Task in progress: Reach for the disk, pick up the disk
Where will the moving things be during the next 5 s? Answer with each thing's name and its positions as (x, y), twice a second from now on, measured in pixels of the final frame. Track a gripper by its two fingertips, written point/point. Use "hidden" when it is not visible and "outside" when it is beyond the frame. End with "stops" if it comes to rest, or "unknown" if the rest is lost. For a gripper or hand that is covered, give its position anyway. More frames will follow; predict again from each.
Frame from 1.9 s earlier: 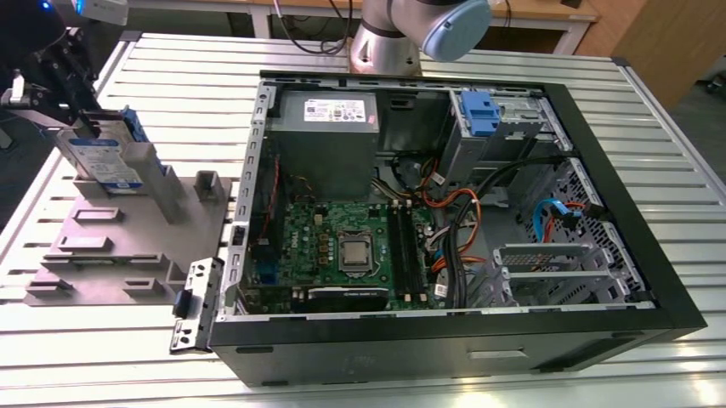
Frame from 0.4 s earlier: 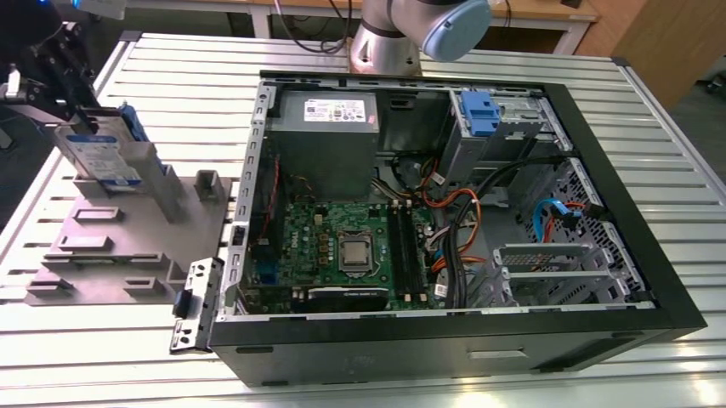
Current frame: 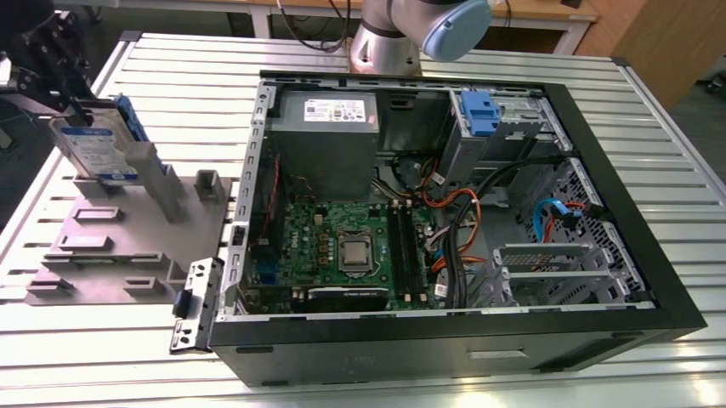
hard disk in blue caddy: (105, 145) (97, 132) (88, 119) (81, 107) (75, 99) (69, 89) (64, 79) (59, 70) (54, 61) (51, 56) (49, 50)
gripper: (93, 122)/(86, 136) (86, 110)/(77, 124) (77, 96)/(68, 110) (68, 82)/(59, 96) (61, 70)/(51, 84) (53, 58)/(43, 72) (46, 46)/(35, 61) (39, 35)/(27, 50) (33, 26)/(21, 40) (28, 19)/(16, 33) (24, 11)/(10, 25)

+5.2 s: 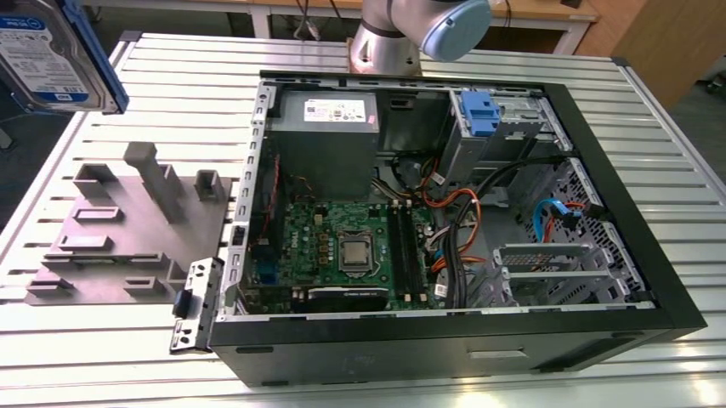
hard disk in blue caddy: (48, 48) (48, 48) (54, 48) (66, 48) (76, 48) (79, 45) (76, 40) (82, 38) (89, 37) (95, 36) (105, 35)
gripper: (22, 9)/(9, 23) (22, 8)/(9, 23) (28, 9)/(15, 23) (43, 9)/(31, 24) (59, 10)/(48, 24) (61, 10)/(50, 24) outside/(43, 12) outside/(39, 5) outside/(45, 5) outside/(59, 6) outside/(74, 7)

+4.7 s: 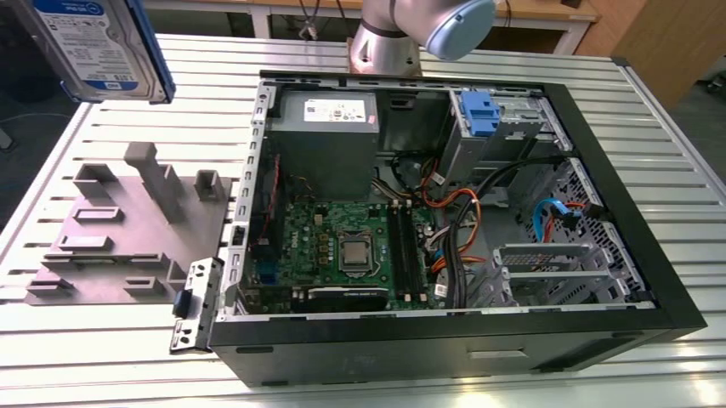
hard disk in blue caddy: (98, 35) (109, 36) (121, 36) (126, 34) (129, 30) (130, 29) (133, 28) (146, 29) (159, 29) (173, 30) (185, 31)
gripper: outside/(65, 6) outside/(80, 7) outside/(97, 8) outside/(108, 8) outside/(105, 2) outside outside outside/(121, 0) outside/(138, 1) outside/(155, 2) outside/(173, 3)

